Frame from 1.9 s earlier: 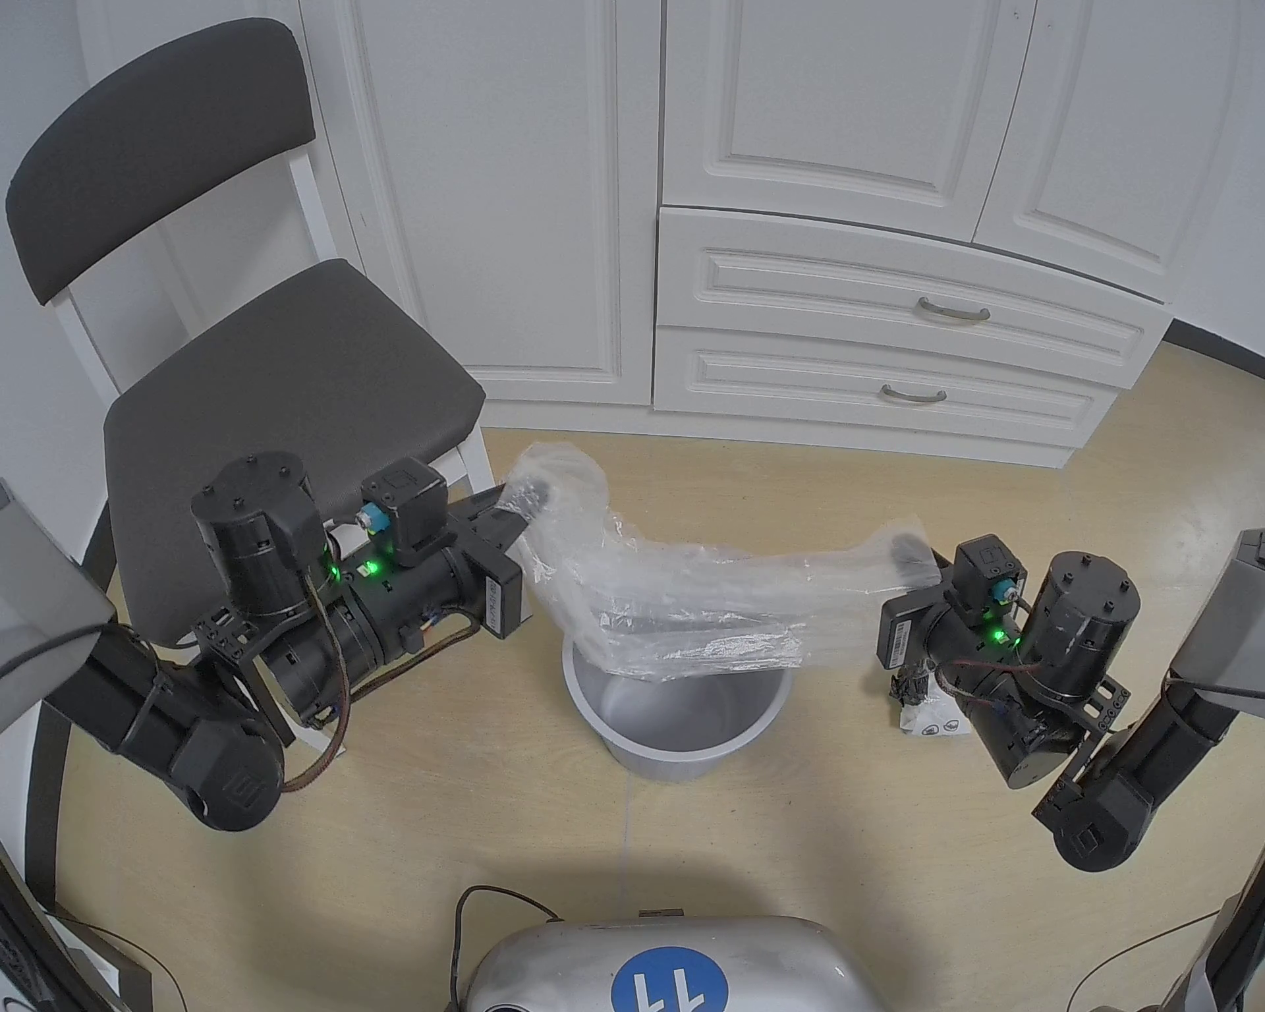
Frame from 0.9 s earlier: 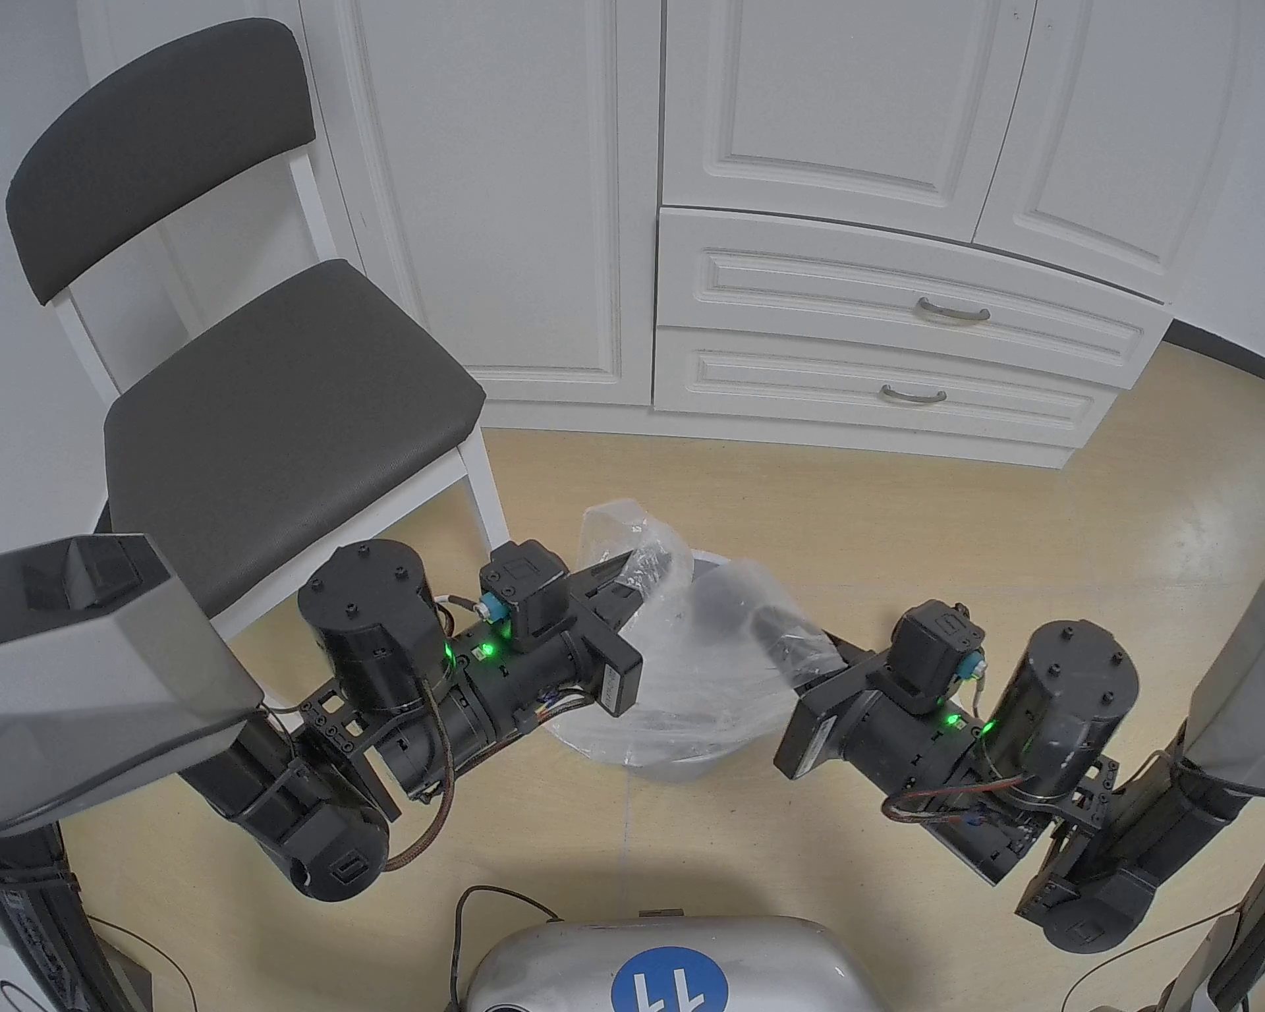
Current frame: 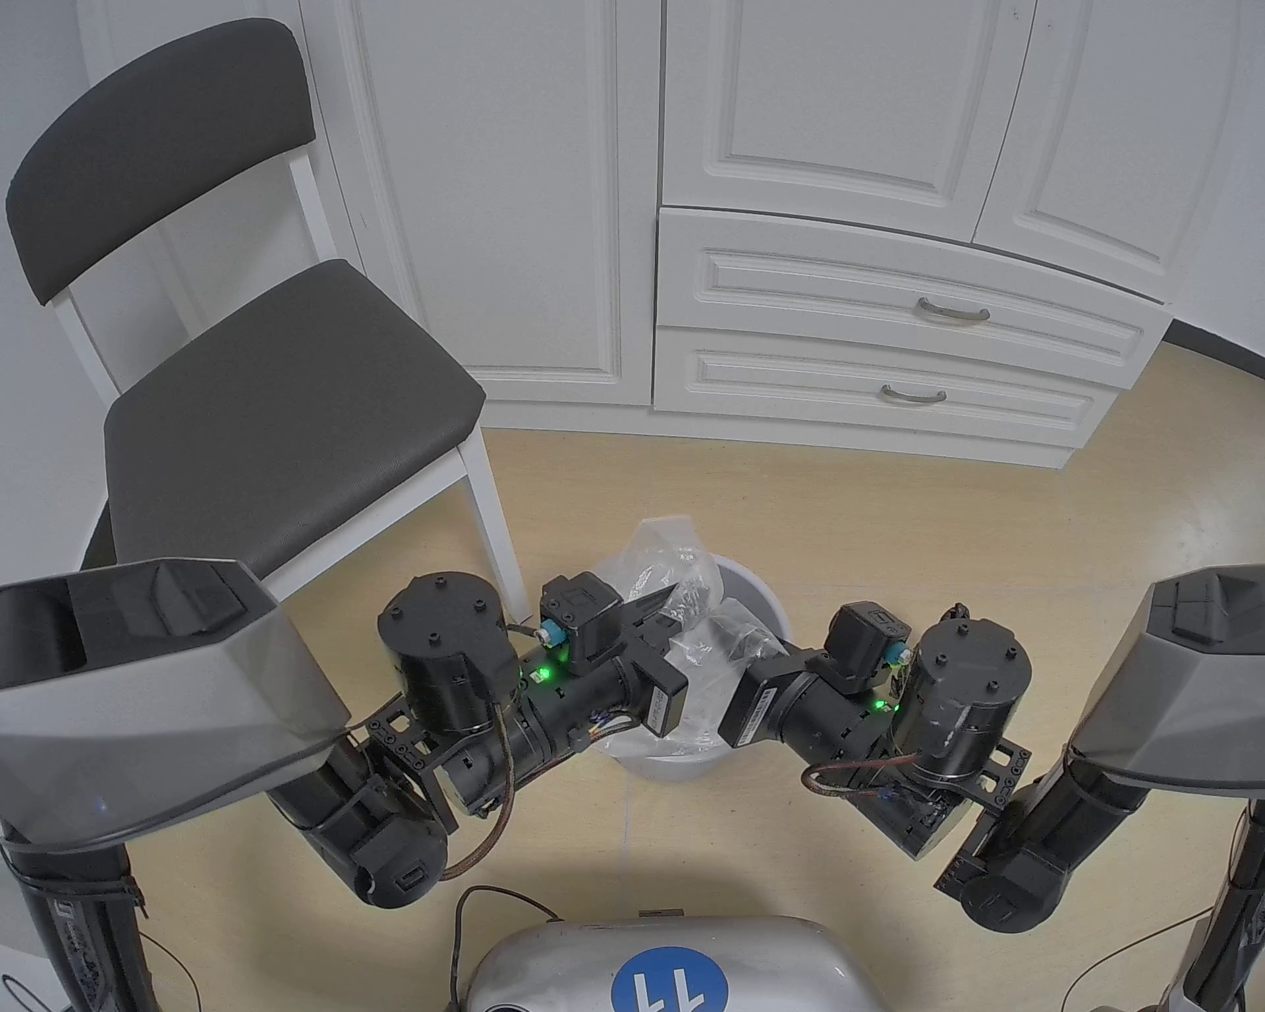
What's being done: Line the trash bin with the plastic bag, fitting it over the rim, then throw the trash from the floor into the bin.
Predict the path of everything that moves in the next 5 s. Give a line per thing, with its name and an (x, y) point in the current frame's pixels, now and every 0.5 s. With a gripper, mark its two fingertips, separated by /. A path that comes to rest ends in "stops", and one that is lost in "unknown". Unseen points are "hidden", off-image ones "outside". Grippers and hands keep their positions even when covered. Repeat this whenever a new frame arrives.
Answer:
clear plastic bag: (680, 640) (688, 644) (690, 644) (684, 650) (682, 644) (682, 646) (682, 654) (685, 647) (691, 647) (691, 662) (684, 677)
robot's left gripper: (697, 587)/(702, 591) (712, 598)/(717, 602) (712, 595)/(717, 597) (691, 591)/(696, 593) (641, 549)/(646, 551) (605, 548)/(610, 550) (546, 555)/(551, 557) (509, 553)/(514, 554) (495, 554)/(499, 556) (484, 612)/(488, 615) (451, 628)/(455, 632)
robot's right gripper: (716, 619)/(721, 618) (737, 609)/(742, 609) (733, 616)/(737, 616) (734, 620)/(738, 620) (752, 571)/(757, 572) (773, 579)/(777, 580) (839, 617)/(844, 615) (873, 669)/(877, 667) (898, 690)/(902, 688) (911, 735)/(915, 732) (926, 757)/(929, 753)

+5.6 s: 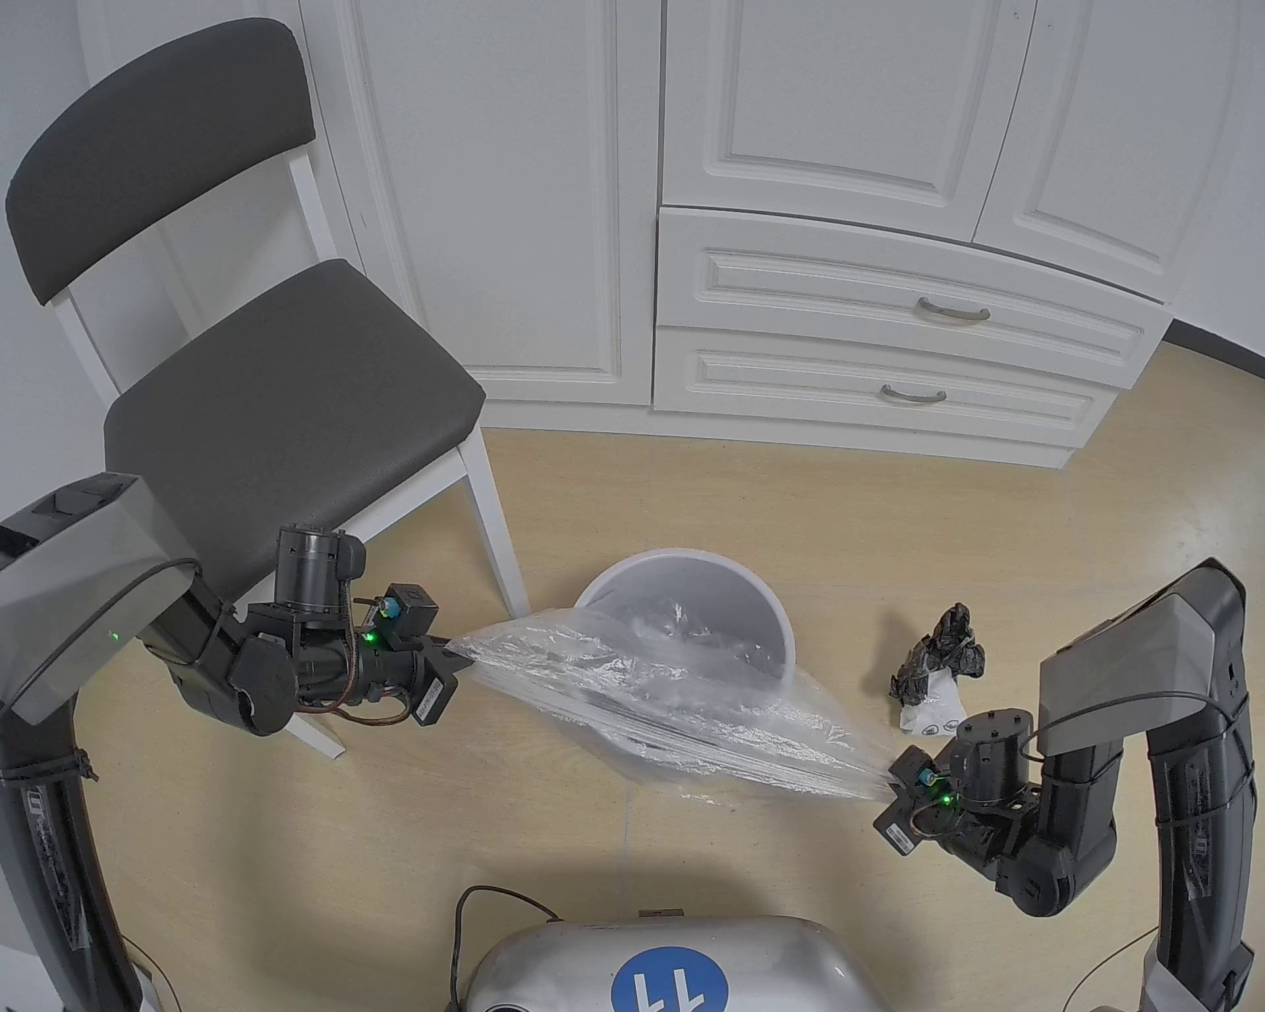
robot's left gripper: (464, 648)/(468, 652) (483, 641)/(487, 644) (491, 637)/(495, 640) (483, 664)/(487, 668) (494, 657)/(498, 660) (494, 630)/(497, 633) (498, 628)/(502, 631) (489, 625)/(493, 628) (487, 626)/(491, 629) (492, 629)/(496, 631) (517, 630)/(521, 633)
robot's right gripper: (894, 774)/(897, 770) (863, 745)/(866, 742) (860, 747)/(864, 745) (867, 753)/(871, 750) (866, 741)/(870, 738) (807, 753)/(879, 702) (854, 759)/(902, 708) (884, 746)/(927, 696) (901, 728)/(942, 677) (937, 687)/(977, 639) (848, 675)/(921, 632)

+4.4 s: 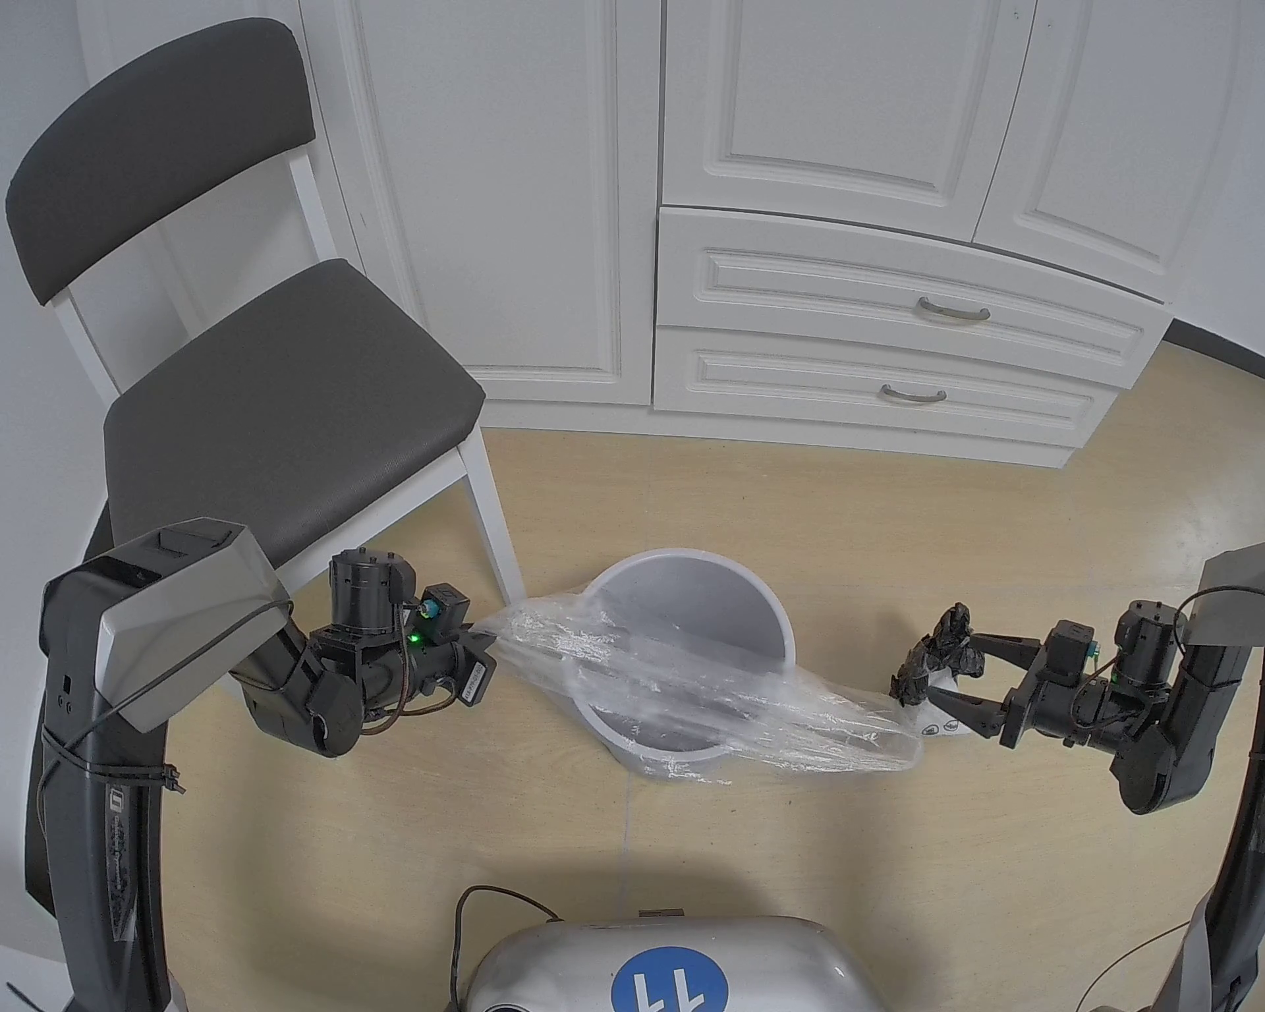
clear plastic bag: (694, 690) (698, 696) (685, 701) (676, 706) (672, 706) (672, 706) (672, 706) (672, 706) (672, 706) (675, 679) (681, 643)
robot's left gripper: (490, 629)/(494, 632) (512, 629)/(516, 632) (530, 644)/(534, 647) (488, 621)/(552, 677) (495, 611)/(556, 677) (487, 564)/(561, 633) (383, 416)/(488, 468) (228, 330)/(332, 358) (189, 323)/(285, 349) stops
robot's right gripper: (933, 695)/(973, 645) (882, 670)/(946, 628) (741, 687)/(832, 648) (713, 705)/(805, 666) (718, 716)/(811, 674) (726, 711)/(823, 666) (702, 715)/(786, 629) (713, 718)/(772, 620) (730, 712)/(785, 621) (731, 619)/(734, 615) (724, 488)/(727, 485)

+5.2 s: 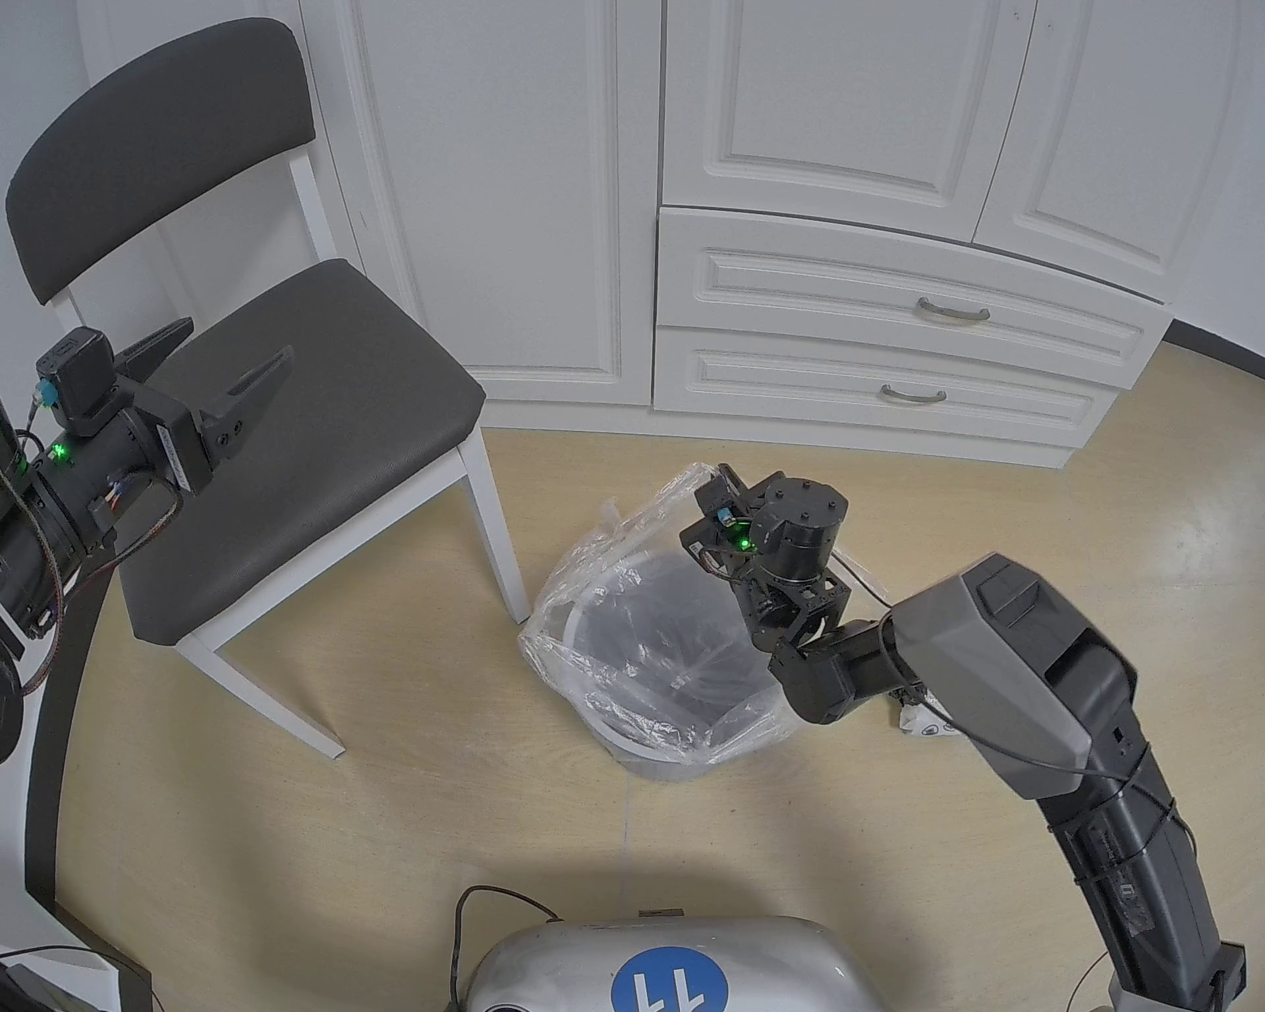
clear plastic bag: (684, 627) (684, 627) (684, 628) (684, 625) (686, 625) (686, 625) (686, 625) (685, 630) (681, 638) (673, 652) (672, 660)
robot's left gripper: (188, 326)/(284, 353) (200, 331)/(297, 362) (226, 339)/(326, 377) (320, 371)/(428, 427) (467, 472)/(570, 485) (542, 491)/(636, 493) (521, 566)/(612, 565) (503, 564)/(589, 561) (502, 569)/(584, 563) (496, 578)/(578, 571) (484, 596)/(564, 590)
robot's right gripper: (719, 471)/(723, 469) (653, 502)/(723, 463) (609, 511)/(691, 448) (721, 520)/(832, 475) (750, 537)/(857, 553) (788, 559)/(879, 586) (787, 553)/(871, 582) (800, 553)/(876, 584) (791, 564)/(863, 595) (788, 586)/(857, 615) (784, 608)/(853, 635)

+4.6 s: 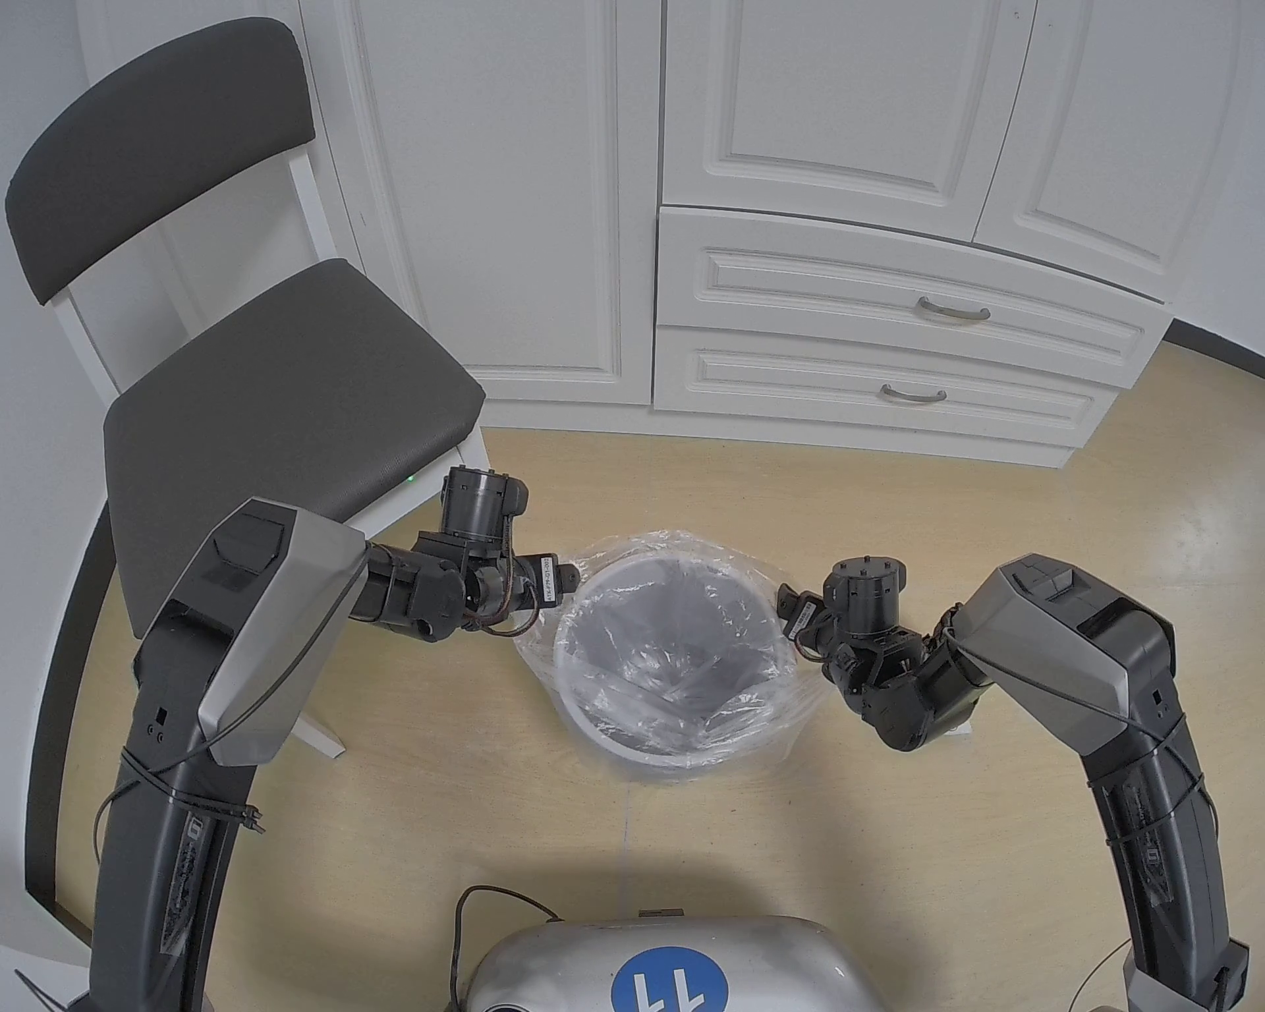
clear plastic bag: (672, 654) (672, 662) (672, 670) (671, 674) (669, 663) (666, 653) (664, 643) (663, 638) stops
light grey trash bin: (668, 662) (669, 666) (669, 669) (669, 670) (666, 661) (663, 652) (660, 643) (660, 639) stops
robot's left gripper: (492, 581)/(573, 574) (483, 601)/(563, 596) (478, 604)/(562, 603) (459, 608)/(547, 623) (437, 605)/(523, 631) (438, 598)/(523, 623) (439, 596)/(524, 620) (441, 605)/(526, 631) (448, 618)/(529, 642) (463, 635)/(542, 653) (467, 635)/(547, 654)
robot's right gripper: (787, 591)/(856, 619) (785, 608)/(853, 635) (785, 588)/(859, 615) (780, 622)/(865, 628) (774, 749)/(859, 713) (722, 758)/(807, 740) (755, 694)/(836, 693) (771, 664)/(848, 673) (811, 667)/(896, 658) (749, 600)/(838, 613) (716, 659)/(804, 675)

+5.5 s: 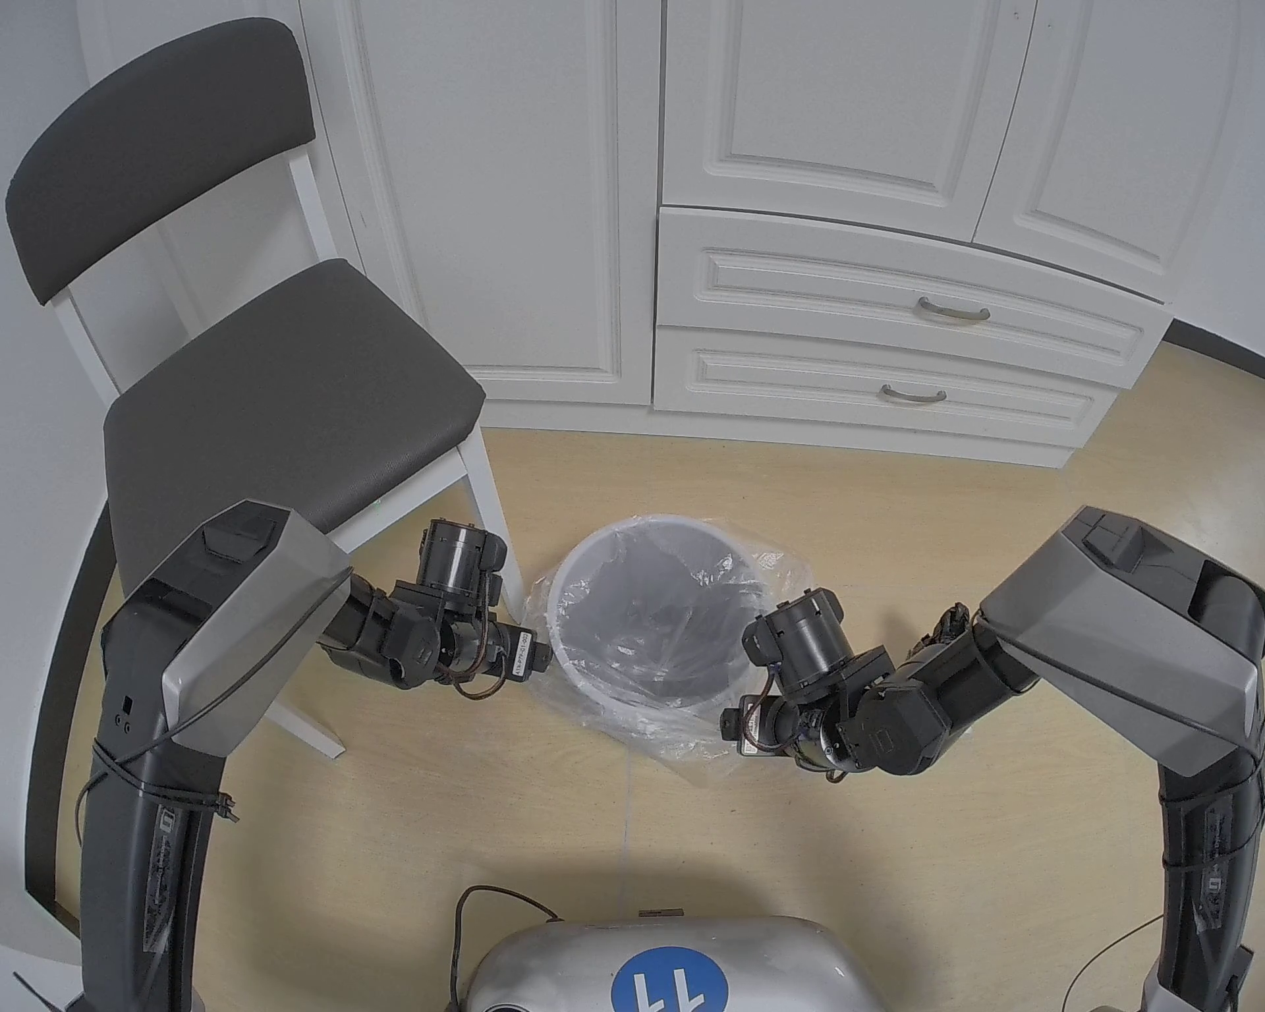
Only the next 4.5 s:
robot's right gripper: (730, 721)/(823, 722) (723, 737)/(811, 741) (741, 707)/(823, 723) (748, 723)/(831, 733) (773, 678)/(861, 677) (753, 592)/(837, 610) (743, 605)/(823, 624) (778, 594)/(858, 610) (782, 582)/(862, 601) (757, 601)/(835, 625)

